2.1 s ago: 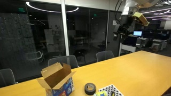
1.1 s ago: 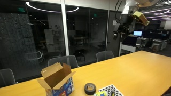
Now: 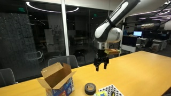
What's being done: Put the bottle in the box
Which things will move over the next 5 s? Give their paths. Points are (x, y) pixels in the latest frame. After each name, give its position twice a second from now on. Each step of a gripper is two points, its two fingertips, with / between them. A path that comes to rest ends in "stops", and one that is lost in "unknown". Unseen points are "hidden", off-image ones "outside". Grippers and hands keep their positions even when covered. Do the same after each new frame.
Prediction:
glue bottle with yellow label: (99, 95) (99, 95) (99, 95) (99, 95) (98, 95) (97, 94) (97, 94) (98, 95) (99, 94) (95, 81) (91, 68)
black tape roll: (90, 89) (90, 89) (90, 89) (90, 89) (90, 89) (90, 89) (90, 89) (90, 89) (90, 89) (92, 87) (93, 85)
gripper: (105, 69)/(98, 71) (101, 77)/(96, 82) (97, 85)/(96, 91) (100, 94)/outside (101, 92)/outside (100, 89)/(102, 95) (100, 91)/outside (101, 94)/outside (104, 93)/outside (101, 78)/(101, 82) (95, 64)/(94, 68)

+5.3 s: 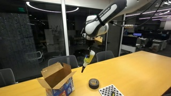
glue bottle with yellow label: (88, 60) (81, 55) (74, 49) (67, 55) (61, 62) (64, 71) (67, 80) hidden hidden hidden hidden
open cardboard box: (58, 81) (58, 81) (58, 81) (58, 81) (58, 81) (60, 81) (63, 81) (62, 82) (64, 82) stops
gripper: (89, 54)/(88, 57) (84, 42)/(82, 45) (76, 43)/(74, 46) (69, 48)/(66, 51) (65, 56)/(61, 58) (65, 58)/(60, 60) (65, 57)/(60, 59) (77, 49)/(72, 52) (94, 43)/(89, 46) (117, 51)/(108, 55) (127, 53)/(116, 54)

